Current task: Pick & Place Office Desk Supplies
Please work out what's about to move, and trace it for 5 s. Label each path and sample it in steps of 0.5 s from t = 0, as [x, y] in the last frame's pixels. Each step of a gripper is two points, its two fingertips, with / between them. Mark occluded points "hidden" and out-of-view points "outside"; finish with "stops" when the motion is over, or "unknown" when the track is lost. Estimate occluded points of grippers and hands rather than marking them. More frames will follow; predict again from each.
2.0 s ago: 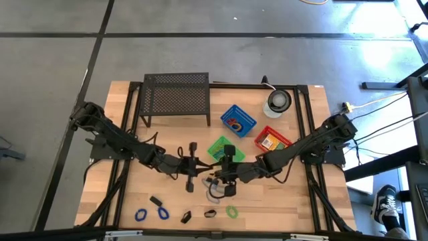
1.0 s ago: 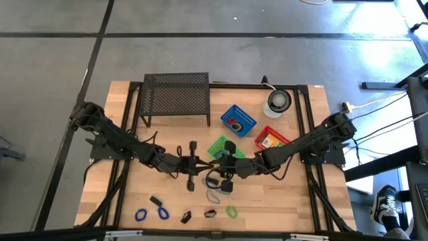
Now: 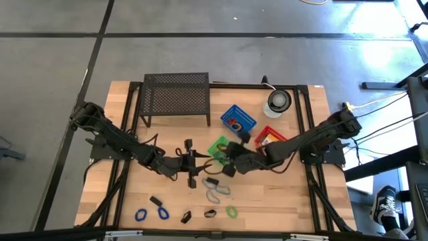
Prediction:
robot's left gripper: [211, 157]/[212, 164] [211, 158]/[212, 164] [210, 158]/[210, 164] [208, 151]/[210, 157] [207, 154]/[209, 160] [206, 160]/[207, 165] [184, 192]/[183, 197] [153, 203]/[152, 208] [155, 198]/[153, 203] [164, 190]/[161, 194] [165, 193]/[165, 193]
robot's right gripper: [221, 147]/[221, 147] [236, 123]/[236, 123] [231, 133]/[231, 133] [226, 151]/[226, 151] [223, 154]/[224, 152] [222, 154]/[225, 149] stops

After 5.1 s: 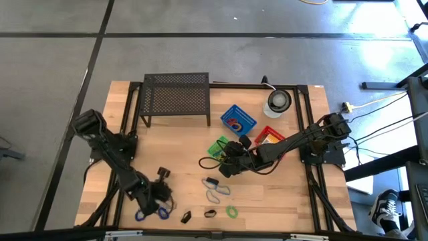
black hair tie: hidden [204, 171] [210, 172] [212, 168] [213, 166] [212, 164] [211, 161] hidden hidden hidden hidden
robot's left gripper: [170, 190]/[170, 190] [204, 172]/[204, 172] [211, 174]/[211, 175] [213, 168]/[213, 169] [213, 165]/[213, 166] [213, 165]/[213, 165] [211, 155]/[212, 157] [210, 154]/[212, 163] [208, 153]/[210, 161] stops
robot's right gripper: [221, 155]/[226, 149] [217, 155]/[221, 148] [205, 172]/[207, 163] [203, 170]/[204, 161] [202, 167]/[203, 159] [202, 163]/[202, 163] [203, 163]/[203, 163] [214, 153]/[214, 153] [227, 151]/[227, 150] [226, 155]/[226, 155] [225, 156]/[227, 153]

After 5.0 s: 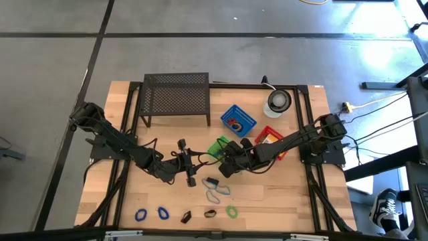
black hair tie: [213, 181] [213, 181] [213, 181] [213, 181] [213, 181] [213, 181] [212, 180] [212, 178] [213, 168] [214, 159] [214, 156]
robot's left gripper: [206, 154]/[208, 161] [205, 157]/[207, 165] [202, 169]/[202, 177] [198, 168]/[198, 175] [203, 171]/[204, 180] [210, 176]/[210, 186] [210, 177]/[210, 181] [211, 177]/[211, 178] [212, 163]/[212, 163] [212, 156]/[212, 157] [212, 156]/[212, 157]
robot's right gripper: [225, 156]/[227, 153] [224, 159]/[228, 154] [221, 158]/[225, 153] [212, 168]/[215, 162] [213, 169]/[216, 163] [214, 174]/[217, 167] [215, 174]/[218, 168] [216, 174]/[218, 168] [214, 167]/[217, 160] [212, 162]/[215, 151] [212, 160]/[215, 152]

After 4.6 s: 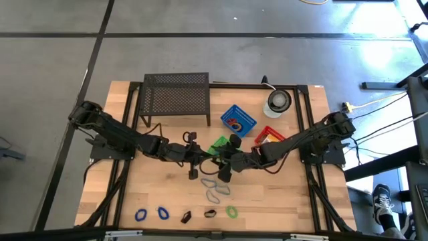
robot's left gripper: [212, 156]/[212, 157] [212, 156]/[212, 157] [213, 155]/[213, 156] [211, 154]/[212, 162] [208, 154]/[209, 162] [208, 154]/[208, 162] [207, 155]/[208, 162] [203, 160]/[203, 168] [203, 167]/[202, 175] [205, 175]/[203, 183] [203, 179]/[202, 184]
robot's right gripper: [212, 161]/[215, 150] [212, 159]/[214, 153] [213, 158]/[213, 157] [221, 153]/[221, 152] [224, 150]/[224, 150] [224, 151]/[224, 151] [223, 156]/[225, 154] [221, 158]/[227, 152] [220, 160]/[227, 151] stops

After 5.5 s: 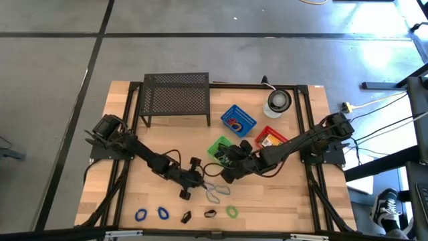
gray hair tie: [208, 186] [209, 181] [209, 176] [210, 172] [211, 173] [211, 173] [211, 167] [217, 159] [221, 153] hidden hidden
robot's left gripper: [203, 181]/[203, 181] [207, 167]/[207, 167] [205, 166]/[205, 166] [208, 167]/[208, 167] [209, 167]/[209, 167] [209, 167]/[209, 167] [210, 168]/[210, 169] [208, 164]/[209, 171] stops
robot's right gripper: [221, 163]/[227, 155] [220, 163]/[225, 156] [214, 177]/[217, 167] [210, 180]/[211, 170] [207, 181]/[208, 172] [207, 177]/[207, 176] [208, 172]/[208, 172] [220, 156]/[220, 156] [226, 152]/[226, 151] [226, 154]/[226, 154] [225, 156]/[227, 153]

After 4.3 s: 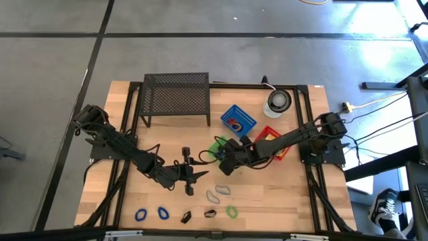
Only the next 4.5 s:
robot's left gripper: [208, 164]/[209, 171] [208, 164]/[209, 171] [208, 164]/[209, 171] [208, 164]/[208, 171] [207, 165]/[208, 171] [206, 174]/[206, 180] [205, 178]/[204, 185] stops
robot's right gripper: [226, 153]/[226, 153] [225, 155]/[227, 154] [225, 157]/[228, 152] [222, 154]/[224, 149] [224, 172]/[226, 167] [222, 184]/[224, 178] [221, 193]/[222, 184] [222, 195]/[223, 188] [223, 194]/[224, 191] [223, 195]/[223, 194]

